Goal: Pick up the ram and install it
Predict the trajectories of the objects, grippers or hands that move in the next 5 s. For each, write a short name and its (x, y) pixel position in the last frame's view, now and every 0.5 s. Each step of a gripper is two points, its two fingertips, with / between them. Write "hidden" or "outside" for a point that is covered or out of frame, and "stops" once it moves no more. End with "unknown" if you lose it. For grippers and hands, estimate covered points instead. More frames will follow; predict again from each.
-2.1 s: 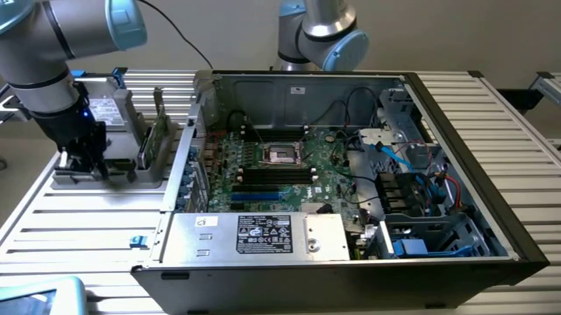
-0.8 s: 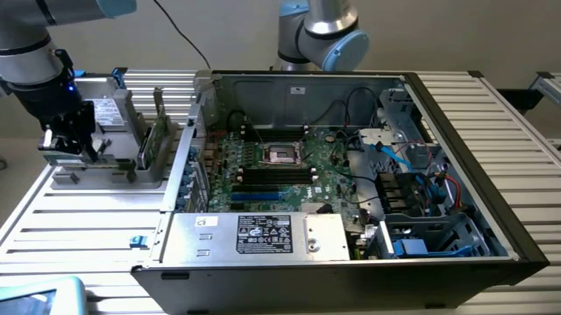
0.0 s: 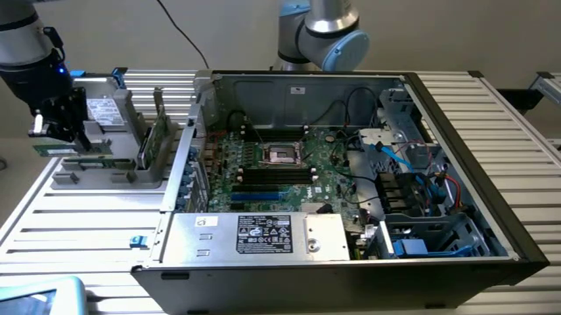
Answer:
green RAM stick: (73, 150) (69, 144) (66, 138) (64, 133) (66, 126) (70, 118) (74, 111) (81, 105) (92, 103) (103, 101) (112, 93)
gripper: (84, 148)/(83, 150) (80, 141)/(79, 143) (78, 136)/(77, 138) (76, 131)/(74, 133) (76, 125)/(75, 127) (79, 117)/(77, 119) (84, 108)/(82, 110) (94, 102)/(93, 105) (107, 101)/(106, 103) (118, 100)/(117, 102) (126, 93)/(125, 95)

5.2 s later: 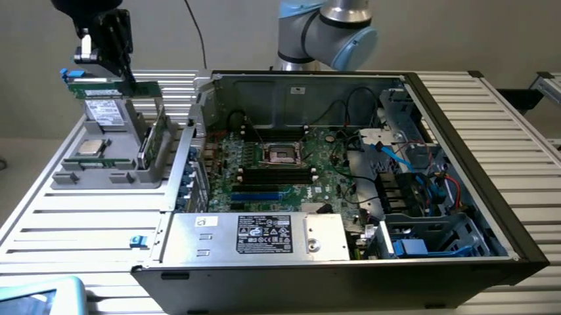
green RAM stick: (115, 90) (127, 86) (141, 84) (156, 84) (171, 84) (187, 84) (202, 84) (217, 85) (233, 85) (247, 87) (257, 90)
gripper: (129, 88)/(128, 90) (140, 82)/(139, 84) (155, 82)/(154, 84) (170, 82)/(169, 84) (185, 82)/(185, 84) (200, 82)/(200, 84) (216, 82)/(215, 84) (230, 82)/(230, 84) (245, 83)/(245, 85) (260, 84)/(260, 86) (270, 88)/(270, 90)

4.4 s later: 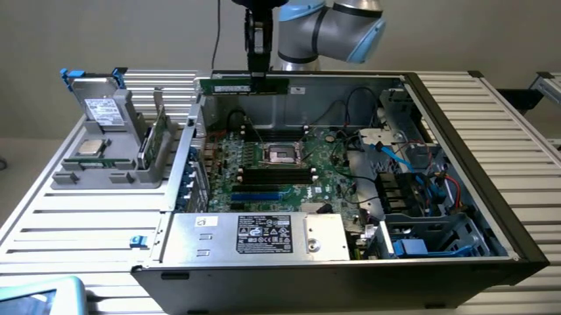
green RAM stick: (245, 87) (255, 90) (263, 92) (269, 93) (272, 92) (275, 90) (275, 90) (276, 90) (276, 90) (276, 91) (276, 95)
gripper: (257, 84)/(257, 86) (268, 87)/(269, 89) (275, 90)/(276, 92) (282, 91)/(282, 92) (285, 89)/(285, 91) stops

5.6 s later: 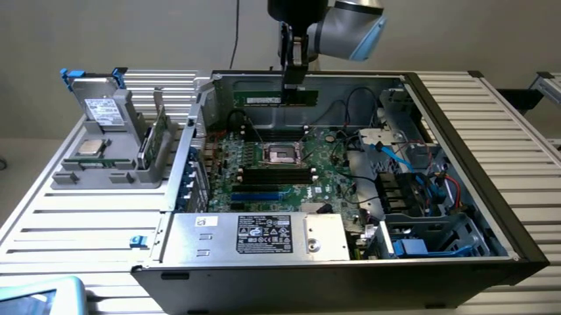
green RAM stick: (275, 99) (276, 104) (278, 109) (278, 114) (278, 118) (278, 122) (278, 127) (279, 131) (279, 135) (279, 139) (279, 143)
gripper: (288, 96)/(288, 98) (288, 101)/(288, 103) (289, 106)/(289, 108) (289, 111)/(290, 113) (290, 115)/(290, 117) (291, 119)/(291, 121) (291, 124)/(291, 126) (290, 129)/(291, 131) (290, 133)/(290, 135) (290, 137)/(290, 139) (290, 141)/(290, 143)

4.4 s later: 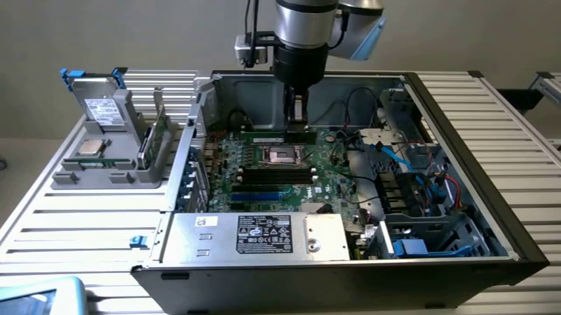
green RAM stick: (279, 138) (279, 142) (279, 145) (279, 148) (279, 149) (279, 150) (279, 150) (279, 152) (279, 156) (278, 159) (278, 162)
gripper: (290, 136)/(290, 138) (290, 140)/(290, 142) (289, 144)/(290, 146) (289, 146)/(289, 148) (289, 146)/(290, 148) (289, 148)/(290, 150) (289, 148)/(290, 150) (289, 149)/(289, 151) (289, 153)/(289, 155) (289, 157)/(289, 159) (288, 161)/(288, 163)

